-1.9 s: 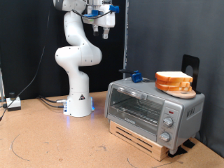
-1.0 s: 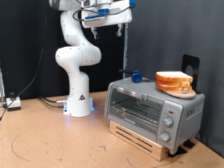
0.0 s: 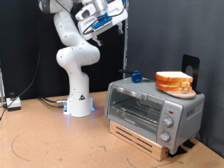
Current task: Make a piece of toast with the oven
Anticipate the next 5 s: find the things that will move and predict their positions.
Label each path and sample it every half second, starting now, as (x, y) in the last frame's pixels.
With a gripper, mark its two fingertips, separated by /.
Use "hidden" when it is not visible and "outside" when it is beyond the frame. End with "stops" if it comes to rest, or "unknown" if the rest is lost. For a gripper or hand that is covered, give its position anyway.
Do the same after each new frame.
gripper: (102, 44)/(119, 35) (104, 56)/(119, 46) (104, 58)/(116, 46) (103, 65)/(115, 53) (110, 61)/(118, 46) (113, 80)/(123, 67) (113, 92)/(125, 80) (112, 99)/(125, 88) (111, 101)/(123, 90) (108, 103)/(121, 92) (103, 108)/(118, 98)

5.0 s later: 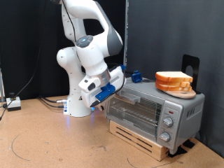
glass oven door with handle: (131, 112) (129, 113) (127, 115) (125, 117) (123, 120) (122, 123) (120, 126) (119, 132) (117, 138) (117, 141) (117, 141)
gripper: (103, 108)/(118, 98) (99, 112)/(115, 102) (96, 114)/(112, 103) (92, 116)/(108, 106) (88, 120)/(104, 111) (88, 127)/(106, 117) (90, 134)/(107, 124) (81, 140)/(100, 131) (75, 149)/(93, 141) (68, 152)/(87, 143) (66, 143)/(84, 133)

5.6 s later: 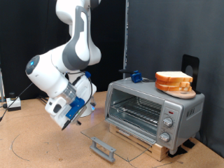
gripper: (80, 122)/(93, 106) (82, 105)/(93, 88) (95, 89)/(100, 71) (106, 77)/(105, 62) (115, 70)/(112, 59) (121, 59)/(116, 52) (124, 56)/(119, 51) (132, 53)/(128, 49) (133, 51)/(128, 47) (133, 54)/(130, 51) (136, 67)/(132, 63)

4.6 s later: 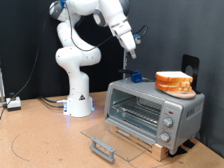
gripper: (134, 57)/(130, 55) (136, 69)/(132, 65) (140, 75)/(134, 70) (142, 76)/(137, 72) (140, 79)/(136, 74) (140, 80)/(136, 75) (140, 79)/(137, 76) (140, 78)/(137, 76) (140, 79)/(137, 76) (140, 80)/(138, 77) (142, 80)/(138, 75)

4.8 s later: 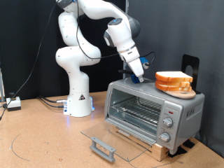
fork with blue grip block: (137, 77) (137, 77) (137, 77) (137, 77) (137, 77) (137, 77) (138, 74) (139, 66) (131, 62) (120, 62) (108, 62)
gripper: (141, 80)/(138, 76) (142, 80)/(138, 75) (142, 79)/(138, 75) (140, 80)/(136, 75) (139, 80)/(136, 75) (139, 79)/(137, 76) (139, 78)/(137, 76) (141, 66)/(139, 63) (138, 63)/(136, 60) (125, 64)/(126, 61) (109, 65)/(111, 61)

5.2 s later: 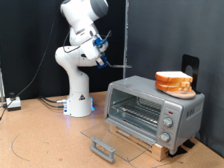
fork with blue grip block: (103, 62) (110, 65) (116, 68) (122, 71) (127, 71) (132, 71) (138, 71) (146, 71) (152, 72) (152, 72) (148, 72)
slice of bread: (174, 77) (174, 77) (174, 77) (174, 77) (174, 77) (174, 76) (174, 76) (177, 76) (180, 74) (178, 73) (173, 73)
gripper: (103, 64)/(105, 61) (102, 65)/(104, 63) (111, 69)/(113, 66) (122, 73)/(124, 70) (130, 73)/(131, 70) (132, 72)/(133, 69) (139, 73)/(140, 70) (147, 73)/(148, 71) (153, 75)/(154, 72) (155, 74)/(156, 70) (148, 74)/(148, 70)

